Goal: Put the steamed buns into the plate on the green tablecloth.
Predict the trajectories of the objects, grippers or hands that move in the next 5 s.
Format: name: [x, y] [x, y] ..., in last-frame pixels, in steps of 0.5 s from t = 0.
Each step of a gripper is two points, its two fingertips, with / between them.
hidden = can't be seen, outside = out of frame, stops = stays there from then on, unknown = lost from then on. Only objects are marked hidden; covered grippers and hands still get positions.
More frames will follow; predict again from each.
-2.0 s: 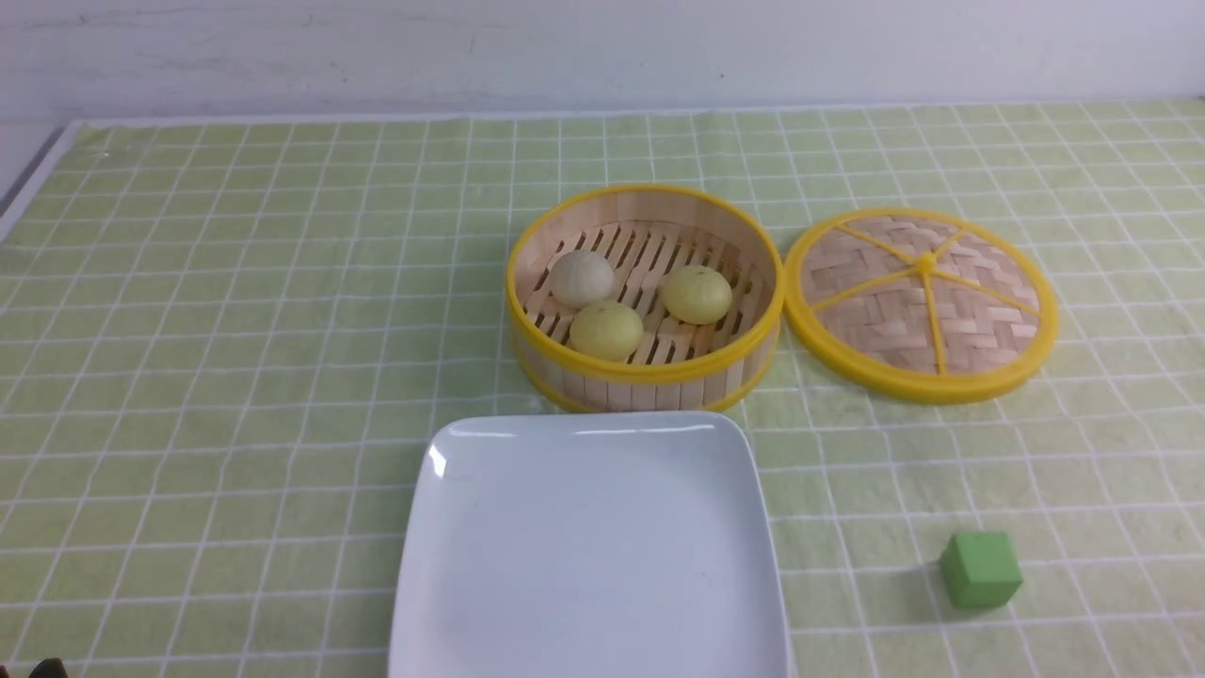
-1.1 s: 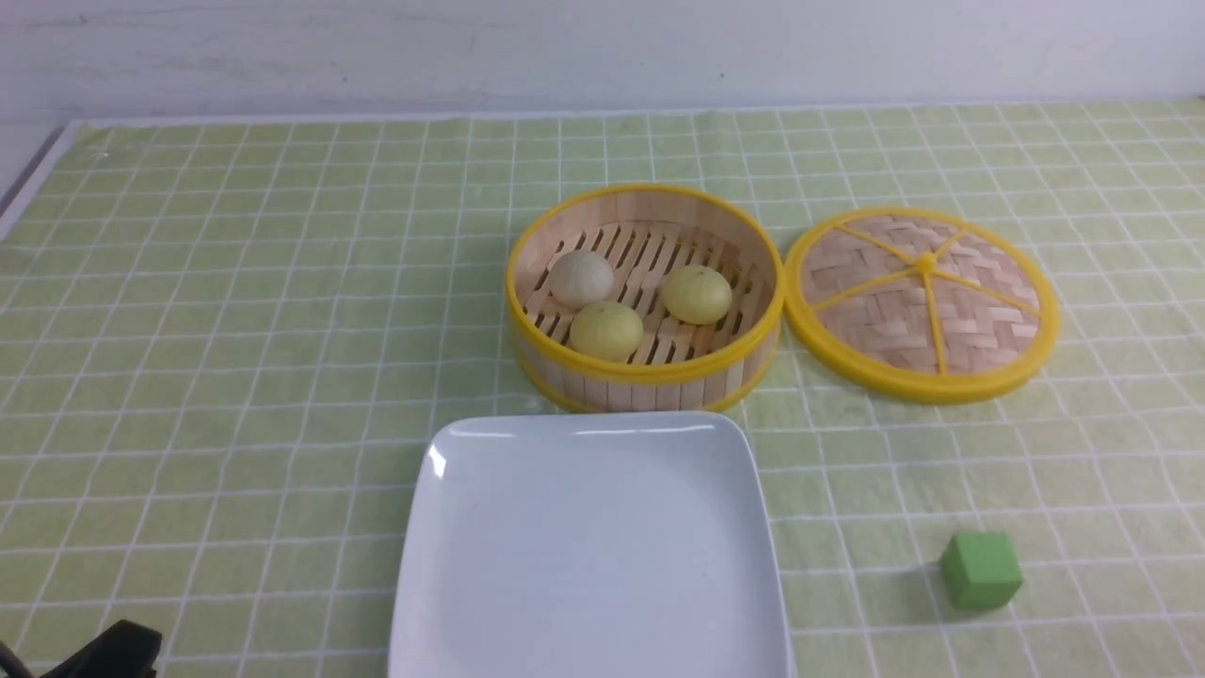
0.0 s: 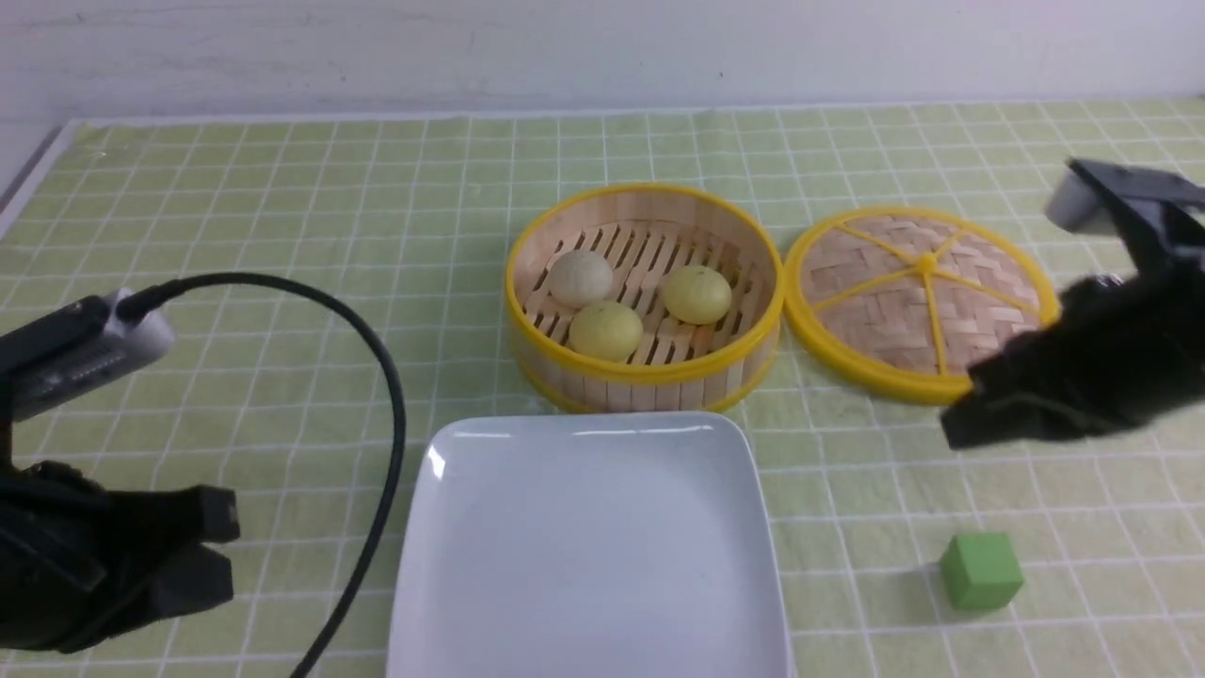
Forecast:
yellow steamed bun: [697, 294] [697, 294] [695, 288] [675, 464] [675, 550] stops
yellow steamed bun: [606, 331] [606, 331] [606, 331] [606, 331] [606, 331] [606, 331] [606, 331] [606, 310] [582, 337] [538, 468] [545, 520]
robot's left gripper: [212, 585]/[213, 584] [195, 587]/[240, 570] [190, 586]/[245, 566] [189, 574]/[244, 554] [185, 543]/[239, 522] [294, 488]/[294, 488] [566, 309]/[593, 307] [597, 324]/[638, 330] [570, 88]/[573, 88] [533, 480]/[543, 483] [520, 381]/[587, 388]
robot's right gripper: [954, 437]/[963, 437] [690, 289]/[725, 281] [684, 279]/[698, 275] [669, 342]/[673, 341] [667, 503]/[727, 475] [1034, 385]/[1034, 384] outside outside outside outside outside

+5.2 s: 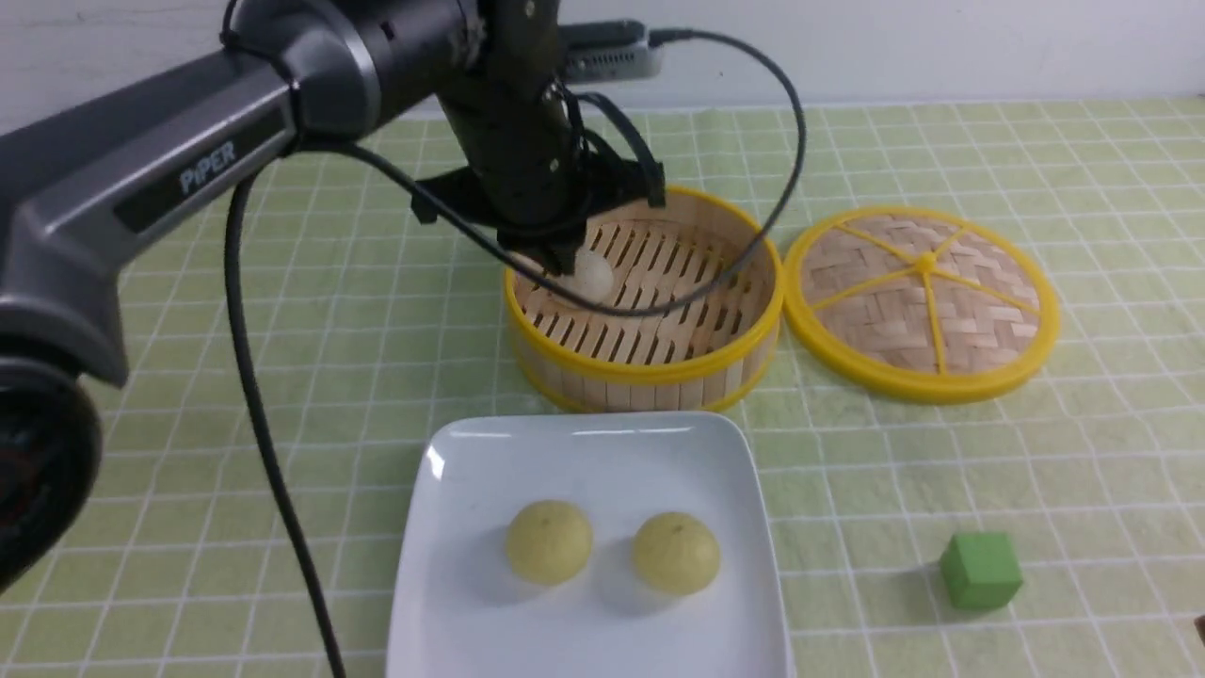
white steamed bun: [582, 279] [552, 228] [522, 177] [491, 444] [513, 628] [502, 631] stops
robot's left gripper: [561, 263]/[567, 263] [547, 232]/[595, 231] [576, 219]/[580, 219] [468, 433]/[473, 434] [499, 604]/[534, 606] [476, 580]/[551, 586] [472, 580]/[548, 587] [479, 582]/[539, 587] [389, 473]/[389, 473] outside [130, 610]/[130, 610]
robot's right gripper: outside [1201, 623]/outside [1197, 619]/outside [1190, 662]/outside outside outside outside outside outside outside outside

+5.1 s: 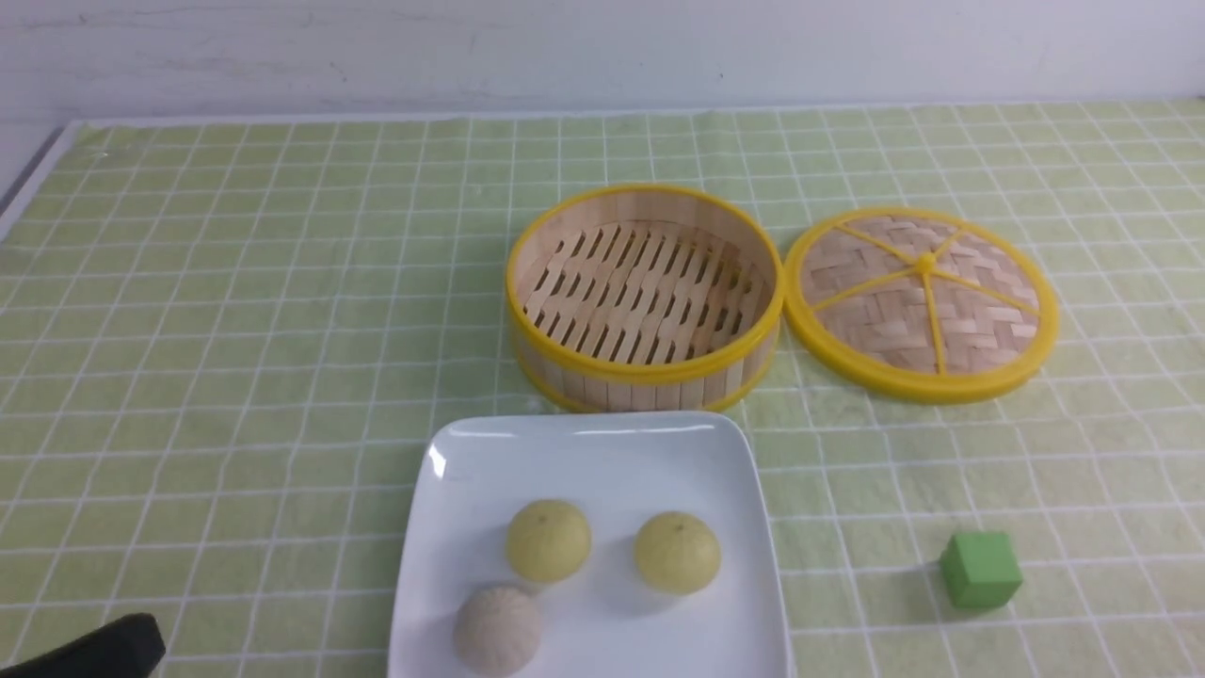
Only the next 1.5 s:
robot's left gripper: [133, 633]/[133, 633] [125, 666]/[129, 667] outside outside

